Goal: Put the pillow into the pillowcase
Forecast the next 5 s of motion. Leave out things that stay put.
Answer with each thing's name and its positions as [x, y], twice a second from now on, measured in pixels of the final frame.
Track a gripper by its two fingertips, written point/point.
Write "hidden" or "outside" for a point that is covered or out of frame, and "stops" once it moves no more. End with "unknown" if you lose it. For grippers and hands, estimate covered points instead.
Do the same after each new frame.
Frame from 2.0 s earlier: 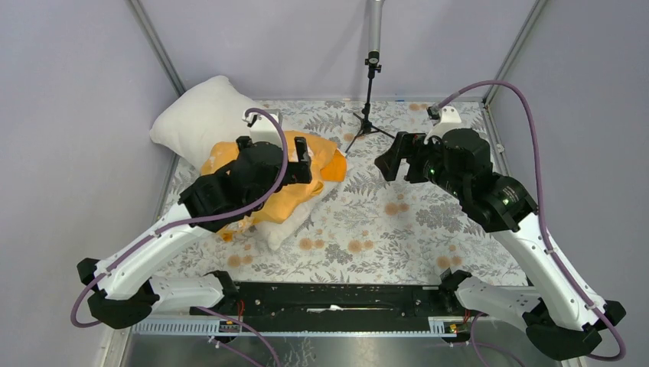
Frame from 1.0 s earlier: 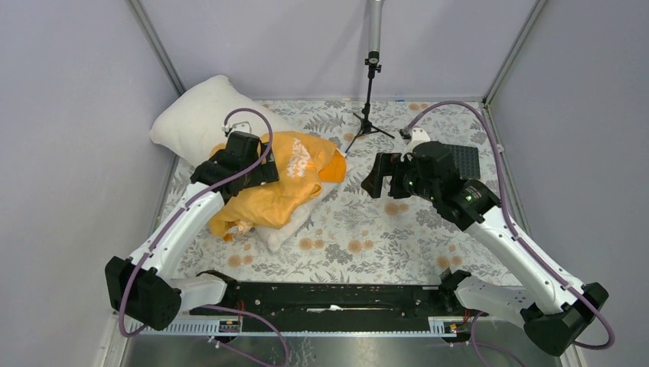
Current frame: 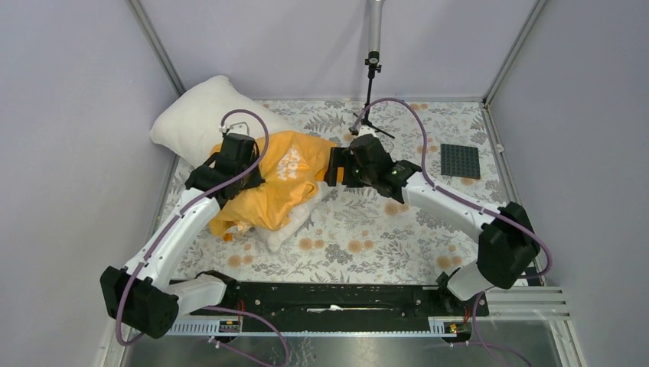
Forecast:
orange pillowcase: [273, 180] [272, 180] [271, 180] [296, 173] [345, 176] [368, 196] [373, 201] [377, 200] [408, 148] [406, 201] [387, 232]
robot's left gripper: [256, 177]/[257, 176] [248, 170]/[248, 170] [246, 169]/[247, 169] [268, 154]/[268, 154] [337, 149]/[338, 150] [305, 172]/[328, 175] [287, 208]/[309, 210] [295, 184]/[295, 184] [270, 132]/[270, 132] [278, 101]/[278, 101] [351, 175]/[352, 175]
robot's right gripper: [325, 178]/[350, 178] [319, 163]/[341, 166] [321, 160]/[323, 160] [365, 131]/[365, 131] [448, 105]/[448, 105] [446, 140]/[446, 140] [451, 155]/[451, 155] [458, 151]/[458, 151] [570, 105]/[570, 105] [630, 105]/[630, 105] [514, 134]/[514, 134]

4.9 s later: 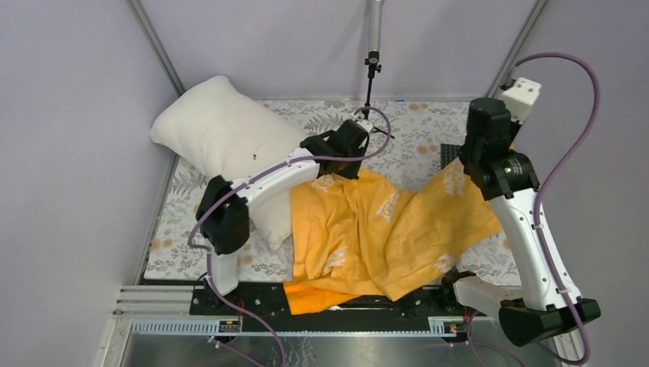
white pillow: [246, 157] [246, 157] [246, 157] [246, 157] [246, 157] [246, 157] [245, 157] [241, 163] [235, 178] [232, 185] [233, 186]
orange pillowcase: [386, 233] [394, 227] [400, 224] [401, 224] [401, 224] [402, 226] [405, 228] stops
robot's left gripper: [354, 171]/[354, 171] [335, 167]/[359, 174] [321, 180]/[349, 188] [330, 198]/[357, 205] [270, 134]/[300, 127] [283, 144]/[306, 141] [293, 140]/[293, 140] [260, 121]/[260, 121] [237, 136]/[237, 136] [235, 146]/[236, 146] [237, 147]/[237, 147]
robot's right gripper: [503, 128]/[503, 128] [485, 139]/[509, 155] [424, 170]/[450, 180] [415, 177]/[441, 187] [351, 157]/[377, 155] [357, 175]/[358, 175] [380, 213]/[380, 213] [372, 211]/[389, 210] [356, 206]/[365, 203] [350, 208]/[359, 206] [351, 206]/[351, 206]

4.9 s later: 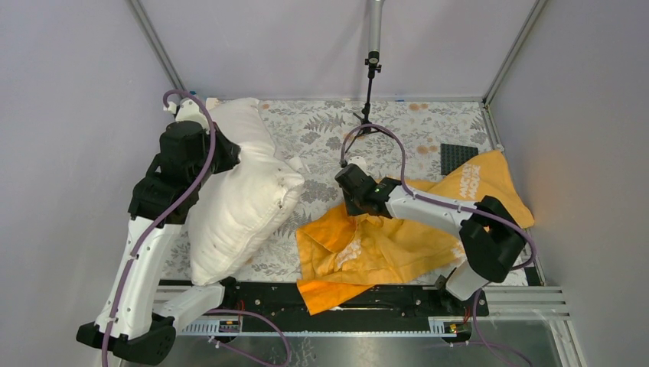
white pillow: [233, 186] [234, 187] [236, 189] [237, 190] [237, 190] [237, 189] [239, 188] [244, 186] [245, 186] [234, 191] [223, 196]
orange pillowcase: [409, 229] [402, 225] [398, 209] [396, 206] [396, 207] [396, 207] [396, 208] stops
robot's left gripper: [237, 146]/[237, 146] [238, 152]/[239, 152] [244, 154]/[244, 154] [246, 155]/[246, 155] [244, 153]/[244, 153] [244, 153]/[244, 153] [245, 152]/[245, 152] [250, 149]/[251, 148] [250, 148]/[250, 148] [227, 148]/[227, 148] [220, 149]/[220, 149]
robot's right gripper: [350, 208]/[354, 207] [333, 161]/[333, 161] [330, 146]/[330, 146] [333, 146]/[348, 147] [320, 230]/[329, 225] [306, 252]/[316, 242] [312, 257]/[312, 257] [340, 300]/[345, 294] [324, 232]/[341, 223] [304, 223]/[321, 217] [302, 207]/[308, 205]

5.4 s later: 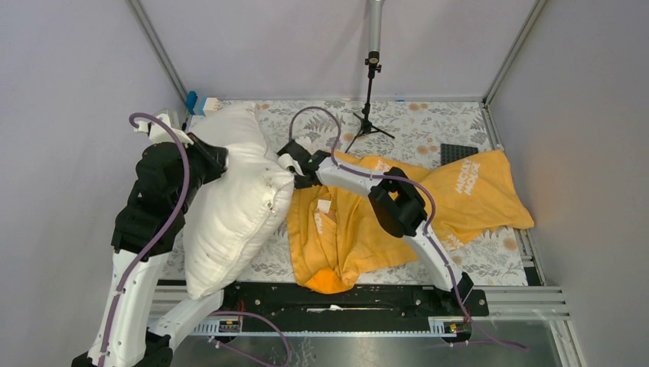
white pillow: [229, 196] [250, 190] [251, 190] [251, 187] [252, 184] [253, 180] [249, 177] [245, 174] [244, 174] [253, 180] [260, 187]
robot's left gripper: [224, 149]/[224, 148] [247, 148]/[247, 148] [246, 148]/[247, 148] [255, 153]/[255, 153] [284, 162]/[288, 160] [289, 182]/[319, 189] [297, 193]/[298, 193] [289, 185]/[290, 185] [289, 184]/[289, 184] [291, 178]/[292, 179] [299, 208]/[299, 208]
robot's right gripper: [300, 185]/[300, 185] [301, 166]/[308, 166] [315, 159]/[330, 156] [342, 173]/[346, 172] [348, 162]/[348, 162] [343, 165]/[347, 164] [357, 167]/[367, 166] [330, 209]/[341, 207] [335, 207]/[335, 207] [343, 196]/[343, 196] [363, 195]/[363, 195]

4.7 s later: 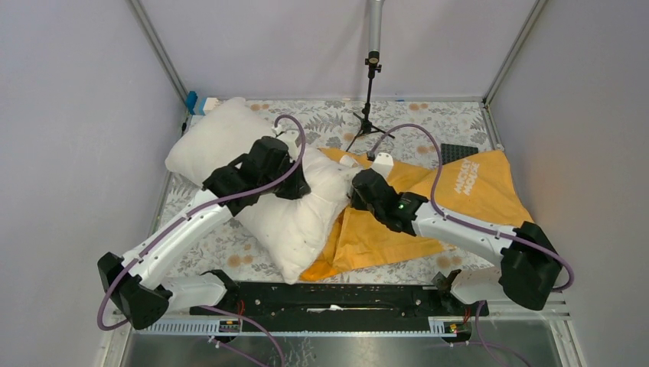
white pillow: [260, 186] [260, 188] [259, 187] [260, 178] [262, 179] [263, 179] [264, 166] [262, 160] stops
orange pillowcase: [400, 210] [403, 207] [404, 207] [404, 207] [404, 207] [404, 207] [408, 204] [414, 196] [420, 189] stops
robot's left gripper: [307, 189]/[308, 189] [301, 211]/[302, 211] [311, 208]/[312, 208] [329, 176]/[330, 176] [321, 181]/[338, 180] [293, 242]/[320, 249] [325, 216]/[326, 216] [339, 206]/[339, 206] [352, 204]/[353, 204] [354, 194]/[354, 194] [353, 194]/[353, 194]
robot's right gripper: [354, 193]/[354, 193] [367, 189]/[367, 189] [344, 196]/[344, 196] [337, 206]/[337, 206] [343, 211]/[343, 211] [344, 211]/[344, 211] [348, 211]/[348, 211] [342, 208]/[342, 208] [340, 202]/[346, 200] [369, 226]/[380, 225] [363, 221]/[377, 220]

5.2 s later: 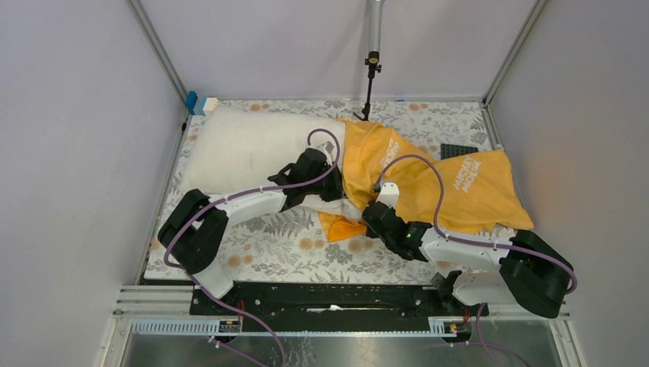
white pillow: [267, 159] [268, 159] [269, 160] [267, 162] [267, 164] [268, 167] [268, 183] [268, 205] [267, 204] [267, 198] [270, 186]
orange pillowcase: [423, 189] [421, 190] [416, 194] [413, 197] [413, 199] [413, 201] [414, 203] [415, 203] [415, 202] [414, 207] [411, 220]
robot's left gripper: [353, 193]/[354, 193] [357, 180]/[358, 179] [359, 209]/[359, 208] [341, 212]/[351, 211] [289, 169]/[316, 164] [294, 170]/[294, 170] [303, 178]/[303, 178] [298, 195]/[299, 195] [300, 194]/[300, 194] [302, 192]/[302, 192] [305, 189]/[306, 189]
robot's right gripper: [368, 220]/[370, 220] [346, 240]/[346, 240] [337, 245]/[340, 244] [355, 176]/[373, 177] [347, 187]/[363, 186] [347, 198]/[358, 197] [349, 200]/[358, 199] [353, 202]/[366, 201] [374, 207]/[375, 207] [323, 212]/[323, 212] [329, 231]/[334, 229]

